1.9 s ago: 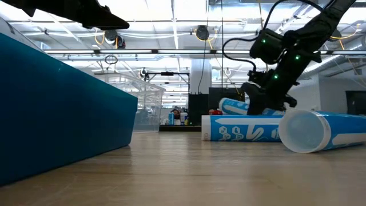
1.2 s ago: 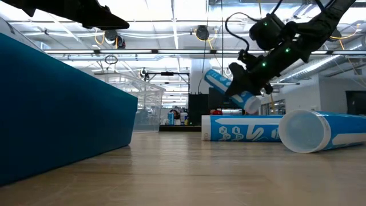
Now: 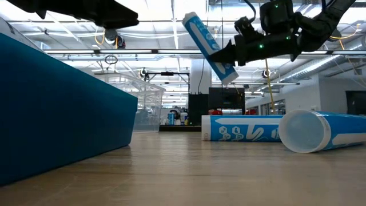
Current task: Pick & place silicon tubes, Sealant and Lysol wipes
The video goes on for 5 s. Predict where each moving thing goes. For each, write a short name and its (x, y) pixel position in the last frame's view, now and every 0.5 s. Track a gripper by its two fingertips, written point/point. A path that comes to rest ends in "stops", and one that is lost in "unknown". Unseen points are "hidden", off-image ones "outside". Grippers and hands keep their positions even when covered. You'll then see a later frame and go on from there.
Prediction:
blue and white sealant tube: (210, 49) (199, 49) (190, 44) (181, 40) (169, 37) (154, 38) (139, 38) (127, 34) (117, 36) (113, 58) (114, 82)
robot's left gripper: (140, 23)/(139, 17) (143, 27)/(145, 21) (146, 26)/(148, 19) (147, 24)/(149, 17) (147, 24)/(150, 16) (147, 21)/(150, 13) (148, 22)/(149, 14) (144, 13)/(146, 6) (126, 20)/(130, 17) (124, 55)/(130, 55) (125, 81)/(132, 82)
robot's right gripper: (208, 58)/(211, 60) (197, 59)/(200, 61) (189, 47)/(191, 50) (185, 38)/(187, 41) (163, 51)/(166, 55) (145, 44)/(148, 48) (140, 49)/(144, 52) (141, 51)/(144, 55) (147, 65)/(150, 69) (148, 67)/(150, 70) (148, 69)/(151, 72)

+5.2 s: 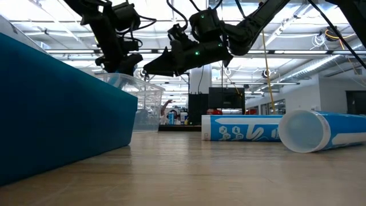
blue and white sealant tube: (114, 89) (119, 101) (124, 113) (129, 123) stops
blue and white sealant tube: (331, 131) (331, 131) (331, 131) (331, 131) (331, 131) (331, 131) (328, 131) (322, 130) (323, 129) (314, 122) (290, 95)
robot's left gripper: (125, 83)/(132, 84) (123, 82)/(136, 83) (155, 54)/(156, 48) (147, 41)/(144, 33) (136, 36)/(126, 25) (135, 19)/(125, 9) (135, 12)/(126, 4) (135, 14)/(128, 6) stops
robot's right gripper: (148, 69)/(151, 72) (149, 70)/(151, 73) (150, 68)/(152, 70) (193, 31)/(188, 38) outside (338, 70)/(302, 74) outside/(332, 112) outside/(330, 131) (360, 139)/(331, 132) (349, 129)/(323, 125) (331, 103)/(308, 105)

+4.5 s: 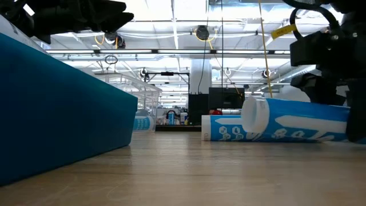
blue and white sealant tube: (312, 121) (288, 94) (265, 67) (244, 48) (226, 42) (209, 36) (193, 35) (182, 37) stops
robot's left gripper: (135, 15)/(128, 6) (135, 15)/(128, 6) (135, 16)/(127, 5) (135, 17)/(127, 4) (136, 27)/(134, 18) (139, 35)/(137, 27) (151, 38)/(150, 30) (170, 29)/(168, 18) (187, 30)/(186, 18) (191, 28)/(191, 16) (192, 31)/(191, 21)
robot's right gripper: (348, 128)/(322, 125) (328, 98)/(306, 102) (268, 55)/(260, 61) (246, 65)/(241, 66) (216, 52)/(214, 54) (205, 28)/(204, 32) (185, 38)/(185, 41) (178, 42)/(178, 45) stops

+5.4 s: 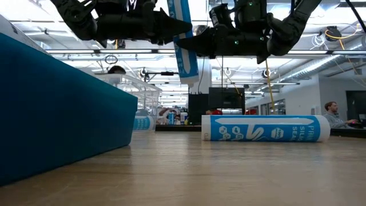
blue and white sealant tube: (183, 37) (161, 34) (136, 37) (122, 35) (115, 29) (107, 23) (105, 19) (114, 7) (118, 1) (114, 3) (118, 40)
robot's left gripper: (191, 31)/(192, 27) (170, 30)/(173, 28) (139, 34)/(145, 38) (125, 31)/(131, 34) (97, 16)/(103, 18) (113, 18)/(115, 14) (108, 18)/(111, 15) (130, 3)/outside outside outside (121, 38)/(128, 37)
robot's right gripper: (178, 43)/(178, 45) (178, 50)/(180, 52) (181, 65)/(185, 65) (203, 67)/(202, 69) (232, 61)/(233, 62) (235, 60)/(236, 62) (234, 56)/(235, 59) (233, 55)/(235, 58) stops

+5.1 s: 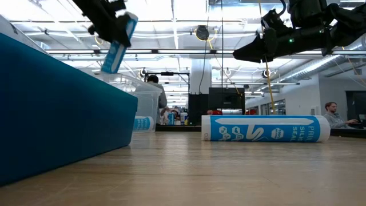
blue and white sealant tube: (118, 48) (128, 70) (129, 81) (134, 92) (135, 105) (134, 110) stops
robot's left gripper: (123, 46)/(130, 46) (131, 75)/(138, 75) (131, 83)/(138, 82) (130, 84)/(138, 83) (130, 83)/(140, 82) (142, 68)/(149, 65) (157, 27)/(153, 17) (158, 5)/outside (131, 17)/(124, 4) (127, 31)/(123, 19) (126, 36)/(123, 25)
robot's right gripper: (233, 53)/(235, 56) (233, 53)/(235, 56) (233, 53)/(235, 56) (233, 53)/(235, 56) (233, 53)/(235, 56) (233, 55)/(235, 58) (233, 55)/(235, 58) (233, 56)/(235, 58) (237, 53)/(234, 57) (250, 68)/(242, 72) (262, 105)/(255, 106)

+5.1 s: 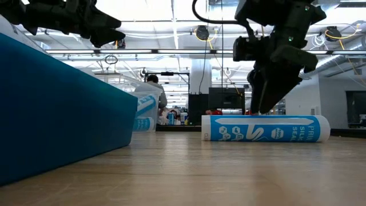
blue and white sealant tube: (266, 129) (266, 129) (269, 129) (271, 129) (272, 128) (272, 128) (272, 128) (272, 127) (272, 125) (271, 123) (270, 122)
robot's right gripper: (263, 108)/(255, 108) (259, 111)/(254, 112) (275, 131)/(268, 129) (274, 139)/(269, 136) (270, 138)/(266, 135) (268, 137)/(264, 135) (268, 137)/(264, 134) (268, 137)/(264, 134) (266, 130)/(262, 129) (264, 131)/(262, 130) (262, 114)/(260, 115)

